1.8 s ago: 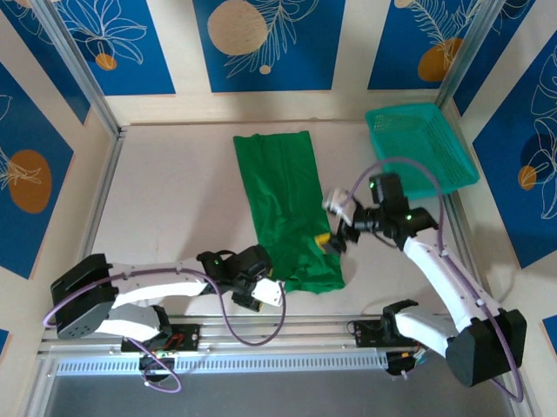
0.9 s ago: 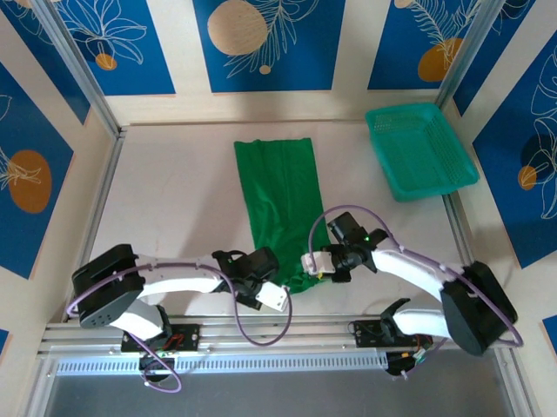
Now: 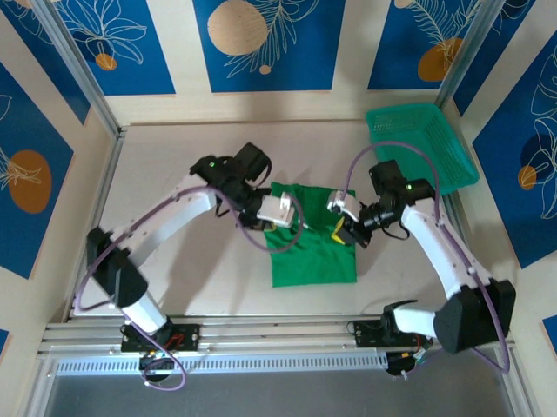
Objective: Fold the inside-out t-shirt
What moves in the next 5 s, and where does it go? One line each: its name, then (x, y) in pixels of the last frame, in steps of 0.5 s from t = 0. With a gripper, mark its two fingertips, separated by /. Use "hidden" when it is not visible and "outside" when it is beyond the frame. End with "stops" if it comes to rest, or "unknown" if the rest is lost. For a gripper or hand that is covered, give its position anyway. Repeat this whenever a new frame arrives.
green t-shirt: (313, 235) (316, 221) stops
robot's left gripper: (273, 225)/(273, 225) (274, 170)/(279, 183) (270, 187)/(281, 188) (278, 190)/(291, 188) (286, 187)/(292, 187) (284, 182)/(287, 182) (277, 183)/(287, 182) (283, 183)/(284, 183) (282, 177)/(289, 178) (277, 182)/(287, 183) (284, 182)/(284, 182)
robot's right gripper: (335, 236)/(335, 236) (340, 182)/(351, 179) (345, 175)/(367, 177) (346, 191)/(366, 197) (346, 185)/(350, 186) (343, 176)/(344, 176) (340, 181)/(344, 183) (344, 186)/(345, 186) stops

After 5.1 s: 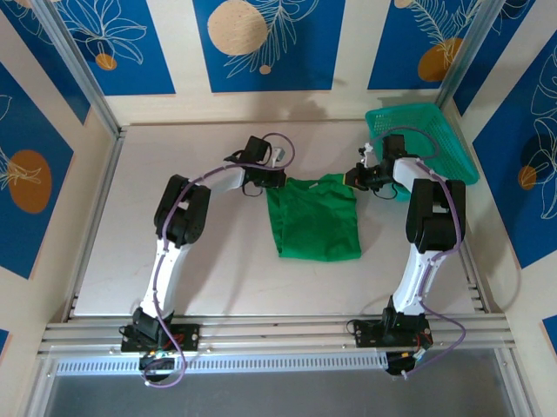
green t-shirt: (314, 219) (314, 217) (312, 219) (312, 219) (312, 219) (311, 221) (318, 222) (290, 166) (278, 206) (279, 243) (281, 244)
robot's left gripper: (284, 182)/(284, 182) (282, 175)/(282, 175) (268, 178)/(276, 178) (257, 179)/(273, 179) (262, 182)/(276, 181) (273, 187)/(280, 186) (280, 196)/(280, 196) (256, 135)/(256, 136) (254, 246)/(254, 246) (259, 268)/(260, 292) (273, 282)/(264, 314)
robot's right gripper: (345, 183)/(346, 183) (344, 181)/(344, 181) (334, 181)/(344, 185) (339, 175)/(356, 179) (330, 180)/(341, 183) (331, 186)/(331, 186) (330, 184)/(330, 184) (322, 139)/(323, 139) (316, 233)/(316, 233) (320, 235)/(320, 234) (322, 236)/(322, 235)

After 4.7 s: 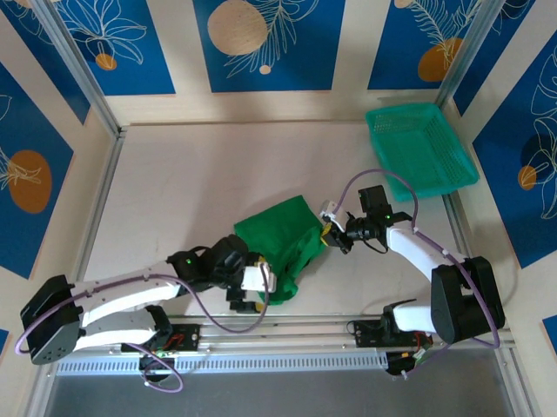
green t-shirt: (279, 246) (282, 243) (285, 239) (290, 232) (293, 221) (295, 214) stops
robot's left gripper: (265, 269)/(262, 303) (272, 291)/(265, 311) (270, 275)/(270, 275) (244, 243)/(244, 243) (249, 207)/(250, 207) (229, 194)/(244, 193) (264, 207)/(278, 207) (255, 204)/(272, 202) (203, 173)/(236, 181) (182, 205)/(210, 214) (172, 199)/(201, 203)
robot's right gripper: (321, 236)/(321, 235) (323, 236)/(323, 235) (323, 236)/(324, 235) (327, 229)/(327, 229) (327, 198)/(329, 198) (332, 194)/(343, 197) (312, 198)/(316, 200) (310, 200)/(317, 205) (332, 186)/(360, 181) (355, 206)/(382, 206) (353, 196)/(380, 196)

